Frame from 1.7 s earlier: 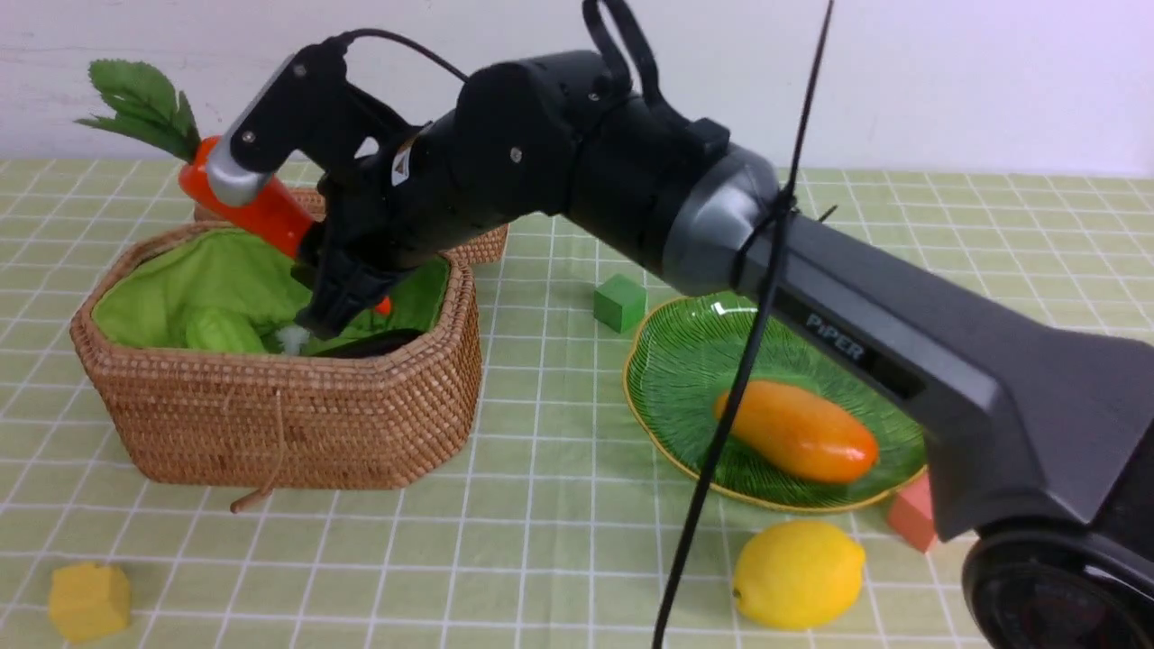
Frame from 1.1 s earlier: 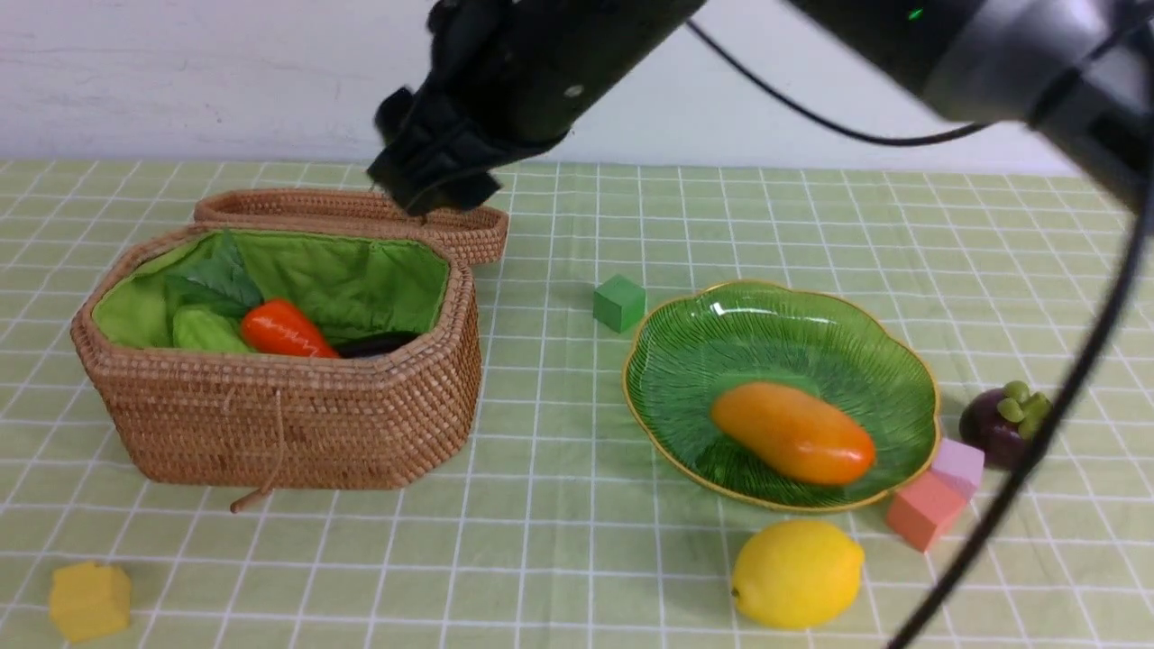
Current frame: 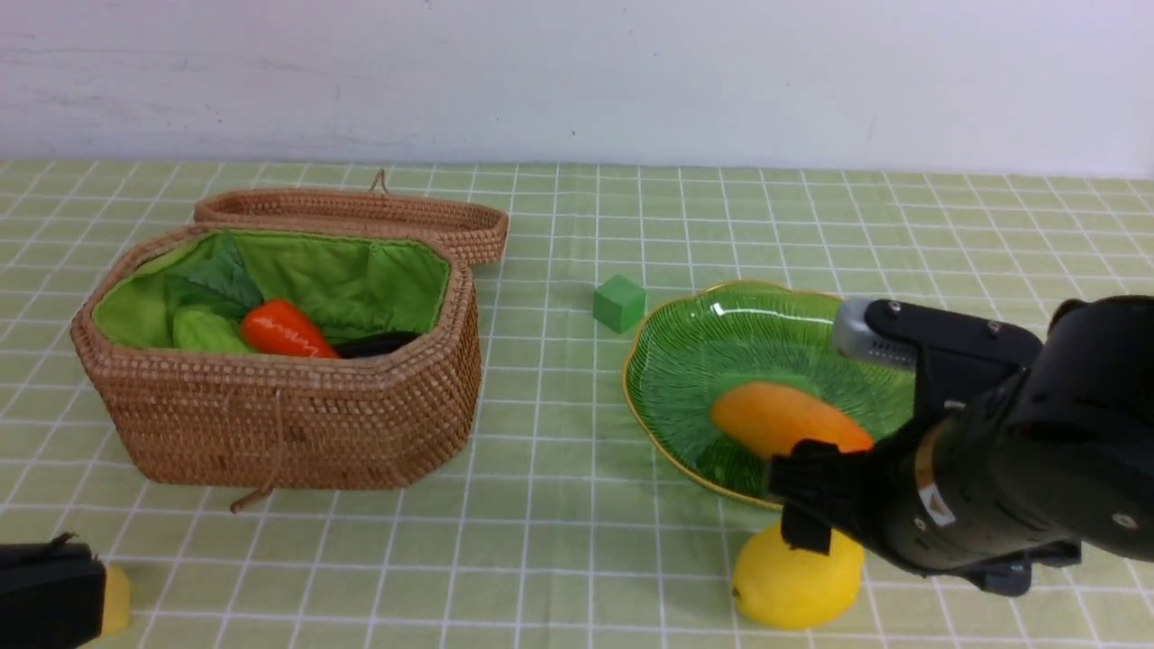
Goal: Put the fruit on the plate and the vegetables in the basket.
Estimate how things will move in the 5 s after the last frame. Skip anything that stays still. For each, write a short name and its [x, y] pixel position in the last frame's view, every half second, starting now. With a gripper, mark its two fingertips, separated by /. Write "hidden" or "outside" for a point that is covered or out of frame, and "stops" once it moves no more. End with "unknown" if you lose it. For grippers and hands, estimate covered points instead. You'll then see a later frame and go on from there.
yellow lemon: [797, 573] [790, 567] [786, 575] [785, 597] [852, 637] [856, 644] [790, 626] [713, 604] [699, 600] stops
robot's left gripper: [92, 581]/[92, 581] [96, 599]/[96, 600] [97, 592]/[97, 593] [96, 592]/[98, 594] [96, 592]/[98, 595] [95, 598]/[97, 601] [94, 607]/[96, 611] [93, 611]/[96, 615] [93, 616]/[95, 620] [90, 635]/[92, 639] [89, 639]/[91, 644]
robot's right gripper: [794, 526]/[917, 548] [761, 532]/[847, 558] [755, 532]/[840, 554] [757, 595]/[840, 578] [829, 624]/[922, 605] outside/[922, 621] [809, 616]/[915, 631] [773, 632]/[875, 643] [700, 562]/[801, 579] [655, 582]/[748, 602] [634, 609]/[723, 615]

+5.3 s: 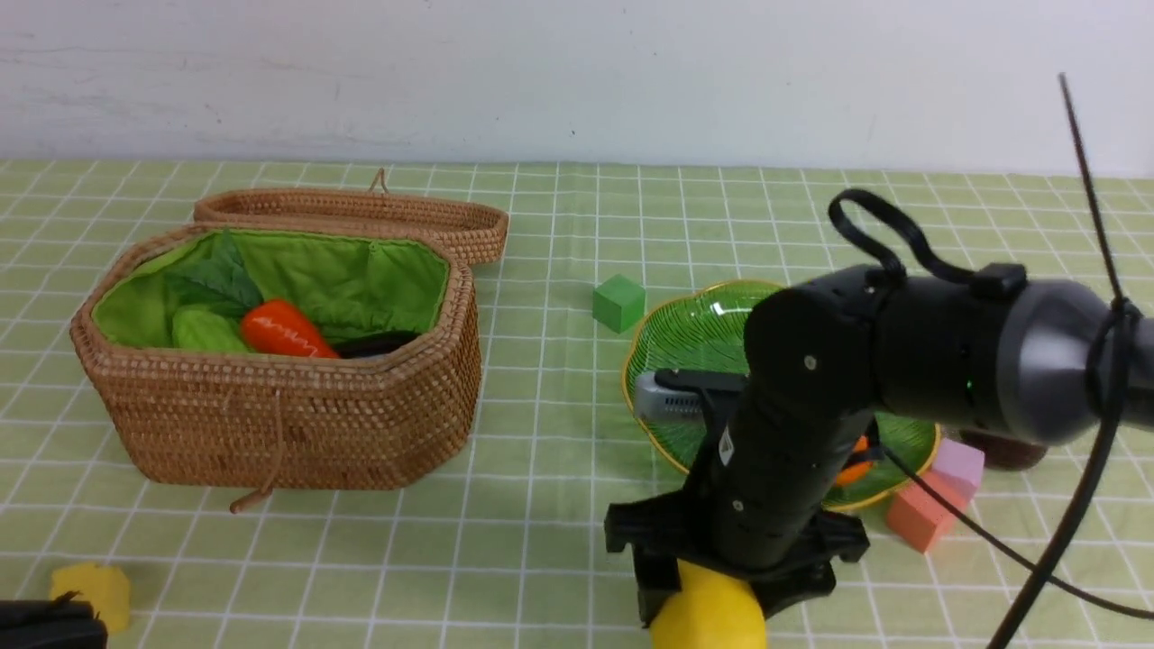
yellow lemon: [709, 615] [717, 412] [692, 352] [729, 333] stops
orange mango: [795, 433] [799, 440] [799, 440] [795, 410] [787, 397] [810, 411] [829, 420] stops
dark purple mangosteen: [1006, 427] [1006, 427] [1006, 427] [1006, 427] [1006, 427] [1012, 428] [1013, 428] [1038, 396] [1000, 379] [886, 396] [772, 414]
robot's left gripper: [89, 639]/[91, 644] [98, 498]/[100, 502] [98, 503]/[100, 507] [98, 504]/[100, 507] [97, 485]/[99, 489] [97, 485]/[99, 489] [98, 503]/[100, 507] [98, 504]/[100, 508] [79, 438]/[82, 441] [37, 435]/[41, 438] [26, 437]/[27, 439]
robot's right gripper: [646, 609]/[740, 607] [691, 327]/[772, 329] [680, 297]/[765, 302] [850, 202]/[916, 195] [1087, 342]/[1123, 349] [978, 409]/[1075, 434] [966, 414]/[1049, 437] [972, 417]/[1051, 434] [883, 297]/[964, 308] [703, 392]/[773, 384] [743, 311]/[823, 298]

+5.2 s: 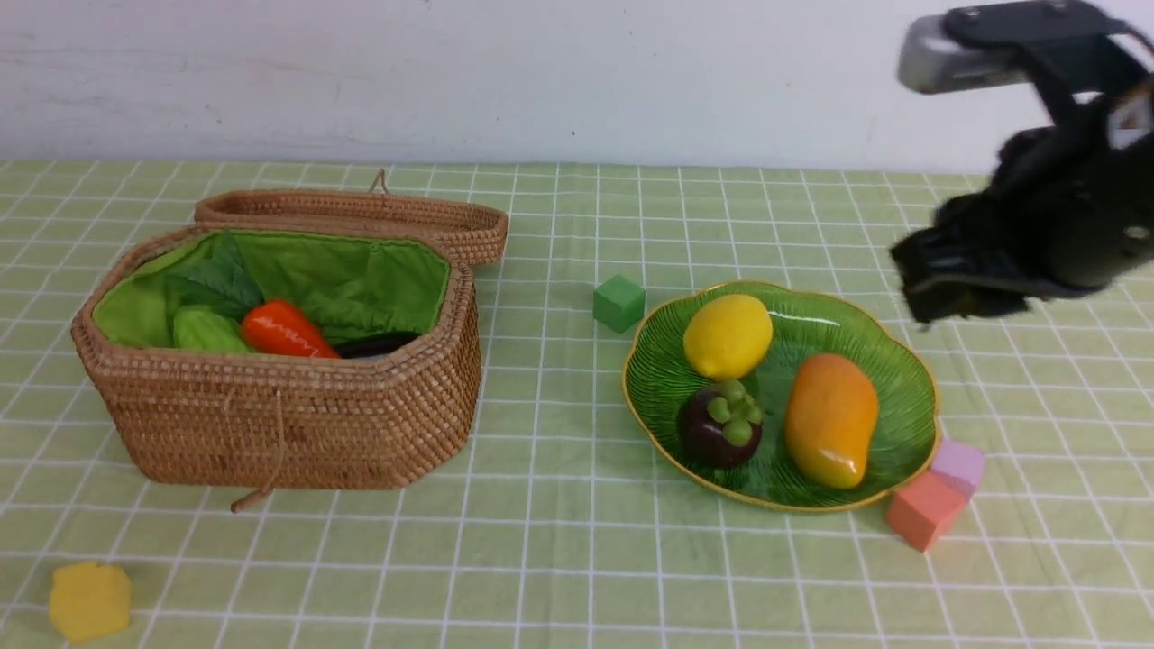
robot's right gripper: [907, 302]/[946, 291] outside outside outside outside outside stops

